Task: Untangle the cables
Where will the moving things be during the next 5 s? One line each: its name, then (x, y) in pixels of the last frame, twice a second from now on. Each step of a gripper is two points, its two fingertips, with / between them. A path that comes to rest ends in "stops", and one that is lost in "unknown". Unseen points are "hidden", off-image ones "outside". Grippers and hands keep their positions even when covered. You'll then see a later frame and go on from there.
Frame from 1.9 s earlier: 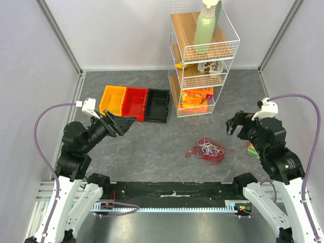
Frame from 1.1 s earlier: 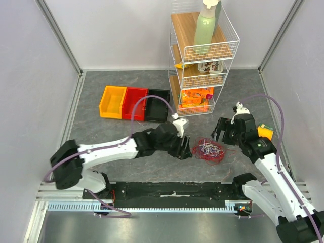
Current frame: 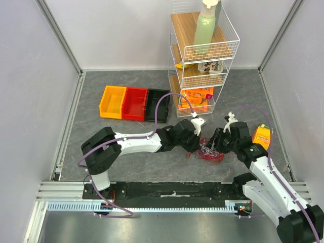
purple cable: (207, 149) (203, 147) (173, 131) (158, 127) (144, 124) (136, 117) (153, 94) (157, 87) (153, 82) (150, 74) (146, 67)
purple cable: (208, 149) (206, 148) (191, 145) (198, 143) (207, 142) (214, 140) stops
purple cable: (208, 148) (206, 147) (191, 144) (198, 142) (207, 140) (214, 139) stops
white cable: (209, 150) (209, 147) (200, 146) (207, 146) (214, 146) (221, 146) stops
red cable bundle: (209, 151) (204, 150) (194, 146) (200, 145) (208, 144) (214, 143) stops
red cable: (208, 151) (203, 150) (191, 145) (198, 143) (206, 141) (212, 139) stops
robot's left gripper: (200, 148)/(200, 148) (196, 142)/(196, 142) (159, 116)/(159, 116) (176, 108)/(176, 108) (144, 90)/(144, 90) (142, 96)/(142, 96) (141, 73)/(141, 73) (147, 65)/(147, 65) (139, 52)/(139, 52) (138, 45)/(138, 45) (137, 41)/(137, 41)
robot's right gripper: (205, 145)/(211, 146) (213, 145)/(213, 145) (214, 136)/(219, 137) (179, 149)/(189, 144) (213, 138)/(222, 141) (209, 132)/(221, 133) (206, 134)/(218, 134) stops

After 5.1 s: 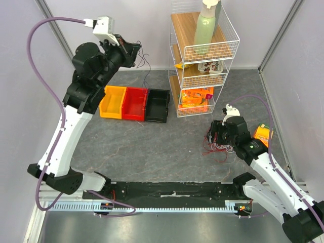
purple cable: (144, 67) (156, 93) (157, 99) (159, 103) stops
purple cable: (214, 140) (214, 140) (214, 140) (214, 140) (214, 140) (214, 140) (211, 139) (195, 139) (183, 143) stops
purple cable: (214, 139) (214, 139) (214, 139) (214, 139) (214, 139) (214, 139) (211, 138) (195, 137) (183, 141) stops
white cable: (222, 147) (222, 147) (222, 147) (222, 147) (222, 146) (221, 145) (218, 143) (202, 141) (191, 147) stops
red cable bundle: (214, 143) (214, 143) (214, 143) (214, 142) (214, 141) (213, 141) (211, 140) (196, 139) (183, 145) stops
red cable: (212, 139) (212, 139) (212, 139) (212, 139) (212, 138) (211, 137) (209, 137) (194, 137) (181, 142) stops
robot's left gripper: (139, 44)/(139, 44) (151, 76)/(151, 76) (151, 88)/(151, 88) (154, 92)/(154, 92) (153, 93)/(157, 92) (147, 94)/(160, 91) (144, 99)/(157, 98) (142, 120)/(153, 122) (165, 144)/(174, 147) (167, 139)/(177, 141) (171, 142)/(177, 143)
robot's right gripper: (207, 135)/(219, 135) (207, 135)/(219, 135) (207, 135)/(219, 135) (211, 135)/(222, 137) (219, 136)/(229, 139) (220, 137)/(230, 141) (210, 138)/(220, 141) (201, 132)/(207, 132) (184, 146)/(192, 143) (188, 150)/(194, 149) (188, 150)/(194, 149)

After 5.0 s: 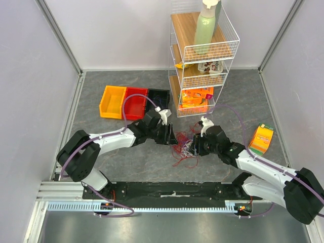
purple cable: (183, 144) (183, 144) (181, 140) (148, 111) (129, 102) (158, 94) (141, 75) (150, 65) (150, 78) (151, 71) (152, 58)
robot's left gripper: (172, 143)/(178, 143) (178, 144)/(178, 144) (175, 133)/(175, 133) (135, 101)/(135, 101) (130, 69)/(130, 69) (148, 64)/(148, 64) (141, 48)/(141, 48) (137, 36)/(137, 36) (146, 49)/(146, 49) (148, 39)/(148, 39) (145, 30)/(145, 30)
robot's right gripper: (188, 150)/(194, 149) (187, 150)/(194, 148) (196, 144)/(199, 144) (200, 143)/(209, 143) (194, 145)/(206, 142) (193, 142)/(205, 139) stops

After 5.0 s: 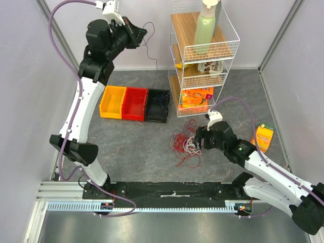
purple cable: (152, 57) (153, 59) (153, 63) (149, 58) (148, 53) (142, 45) (148, 70) (151, 80) (155, 90) (157, 104) (157, 106)
robot's left gripper: (146, 31)/(146, 31) (152, 72)/(152, 72) (150, 58)/(150, 58) (145, 38)/(145, 38) (143, 28)/(143, 28) (133, 20)/(133, 20) (143, 38)/(143, 38) (148, 44)/(148, 44) (152, 63)/(152, 63) (155, 96)/(155, 96) (152, 104)/(161, 102)

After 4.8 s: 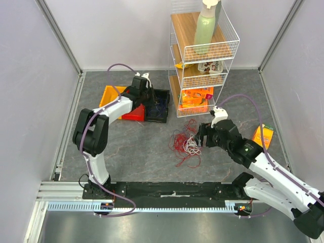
purple cable: (183, 139) (183, 139) (183, 139) (184, 138) (186, 133) (164, 111) (157, 100) hidden hidden hidden (157, 105)
robot's left gripper: (158, 102)/(158, 102) (147, 104)/(160, 102) (178, 122)/(188, 126) (184, 129)/(186, 130) (185, 120)/(185, 120) (169, 100)/(169, 100) (153, 85)/(153, 85) (155, 90)/(155, 90) (149, 96)/(162, 96) (174, 125)/(183, 128) (179, 138)/(188, 142)
robot's right gripper: (195, 137)/(208, 135) (193, 140)/(205, 138) (190, 142)/(200, 141) (190, 144)/(200, 143) (190, 142)/(197, 142) (203, 141)/(204, 142) (205, 142)/(206, 142) (205, 141)/(207, 141) (204, 141)/(206, 141) (199, 143)/(205, 142) (193, 144)/(198, 144)

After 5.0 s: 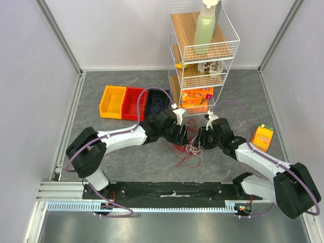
white cable: (194, 148) (193, 149) (192, 150) (191, 150) (191, 150) (191, 150) (191, 151) (192, 151) (203, 150) (219, 148) (223, 148)
red cable bundle: (184, 143) (184, 143) (184, 143) (184, 144) (184, 144) (184, 144) (185, 144) (186, 144) (194, 143) (207, 141) (212, 142)
red cable: (182, 142) (182, 142) (182, 142) (182, 143) (182, 143) (182, 143) (182, 143) (182, 142) (178, 132) (157, 115) (122, 117)
robot's left gripper: (179, 138)/(188, 142) (173, 136)/(183, 140) (164, 136)/(175, 139) (173, 137)/(179, 139) (177, 140)/(181, 142) (180, 142)/(181, 142) (177, 136)/(184, 138) (170, 137)/(178, 138) (167, 131)/(167, 131) (129, 105)/(129, 105) (100, 96)/(100, 96)
robot's right gripper: (193, 144)/(198, 144) (190, 146)/(197, 146) (182, 148)/(191, 146) (181, 143)/(187, 143) (181, 145)/(184, 145) (181, 145)/(184, 146) (182, 145)/(182, 145) (183, 145)/(183, 145) (195, 144)/(195, 144) (215, 139)/(215, 139) (220, 140)/(220, 140)

